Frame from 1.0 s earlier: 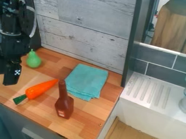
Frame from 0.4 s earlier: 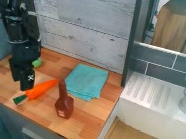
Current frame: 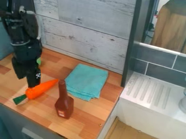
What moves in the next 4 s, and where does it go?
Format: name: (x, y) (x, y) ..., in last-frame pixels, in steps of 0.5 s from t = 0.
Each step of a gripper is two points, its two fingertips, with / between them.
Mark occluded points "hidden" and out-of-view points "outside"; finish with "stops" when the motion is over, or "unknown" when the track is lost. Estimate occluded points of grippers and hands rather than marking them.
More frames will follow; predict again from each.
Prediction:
orange toy carrot: (37, 91) (36, 90) (35, 90) (32, 87) (8, 76) (0, 74) (2, 75) (4, 78) (5, 79)
black robot gripper: (21, 78)/(34, 86) (25, 83)/(38, 91) (29, 88)/(42, 95) (29, 86)/(39, 92) (6, 76)/(15, 82) (0, 75)/(5, 81) (0, 75)/(9, 81) (0, 75)/(10, 83) (0, 73)/(12, 80)

